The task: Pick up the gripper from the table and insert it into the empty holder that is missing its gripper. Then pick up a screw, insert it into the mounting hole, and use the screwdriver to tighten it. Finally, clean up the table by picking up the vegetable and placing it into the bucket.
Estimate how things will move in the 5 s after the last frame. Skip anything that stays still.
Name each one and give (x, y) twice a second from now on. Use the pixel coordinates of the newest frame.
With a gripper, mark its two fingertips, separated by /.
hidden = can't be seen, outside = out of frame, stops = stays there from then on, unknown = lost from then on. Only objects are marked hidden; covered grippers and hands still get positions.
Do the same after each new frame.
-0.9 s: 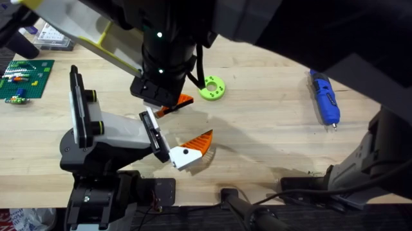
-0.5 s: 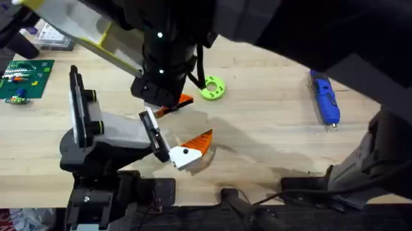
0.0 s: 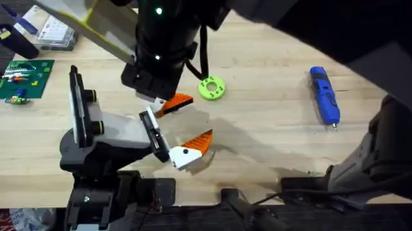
right gripper: (158, 90)/(161, 86) (165, 91)/(167, 87) (163, 92)/(166, 89) (162, 94)/(164, 90) (160, 96)/(163, 93) stops

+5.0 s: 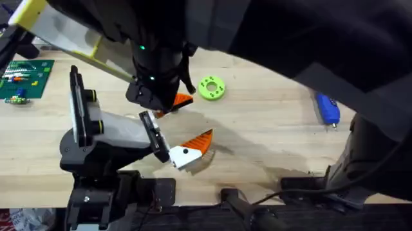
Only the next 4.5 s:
right gripper: (160, 99)/(162, 95) (161, 102)/(164, 98) (161, 102)/(164, 98) (161, 102)/(164, 98) (161, 102)/(164, 98) (159, 105)/(165, 94) (158, 109)/(167, 88) (156, 112)/(169, 85) (154, 107)/(169, 73) (152, 103)/(170, 65)

